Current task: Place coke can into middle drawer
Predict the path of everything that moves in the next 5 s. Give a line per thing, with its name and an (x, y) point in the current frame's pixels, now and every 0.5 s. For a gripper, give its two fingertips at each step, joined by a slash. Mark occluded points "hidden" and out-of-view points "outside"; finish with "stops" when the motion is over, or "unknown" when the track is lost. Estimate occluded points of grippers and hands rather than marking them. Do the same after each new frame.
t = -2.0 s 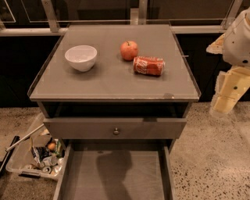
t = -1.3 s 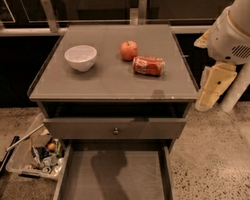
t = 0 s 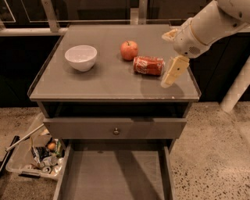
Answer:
red coke can: (149, 66) (149, 66) (149, 66) (149, 66) (149, 66) (149, 66) (149, 66) (149, 67) (149, 66) (150, 67) (158, 69)
robot gripper: (164, 85)/(162, 37) (163, 83)/(162, 35) (159, 83)/(157, 37) (154, 82)/(151, 40) (148, 82)/(145, 43) (146, 79)/(143, 50) (143, 77)/(142, 57) (143, 74)/(142, 58) (143, 73)/(142, 57) (143, 74)/(143, 58) (151, 76)/(151, 58)

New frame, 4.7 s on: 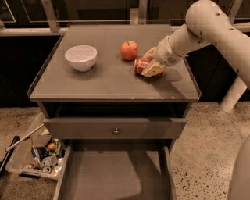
red coke can: (150, 68) (162, 70) (175, 72) (179, 80) (165, 101) (152, 123) (143, 132) (137, 135) (134, 144) (130, 156) (127, 161)
robot gripper: (143, 74)/(143, 58) (154, 76)/(155, 58) (165, 79)/(168, 58) (168, 88)/(171, 66) (155, 110)/(158, 89) (141, 133)/(145, 111) (133, 143)/(137, 121) (128, 146)/(133, 125) (126, 154)/(131, 134) (122, 166)/(126, 147) (120, 170)/(123, 152)

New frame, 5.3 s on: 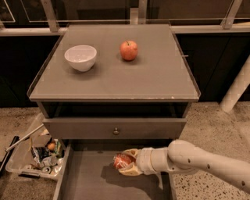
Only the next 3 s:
red coke can: (126, 162) (125, 165) (125, 168) (126, 168) (125, 168) (125, 168) (125, 171)
robot gripper: (119, 171)/(122, 153) (118, 174)/(122, 156) (119, 176)/(123, 160) (119, 176)/(123, 161) (119, 176)/(123, 161) (119, 177)/(122, 161) (118, 180)/(122, 162)

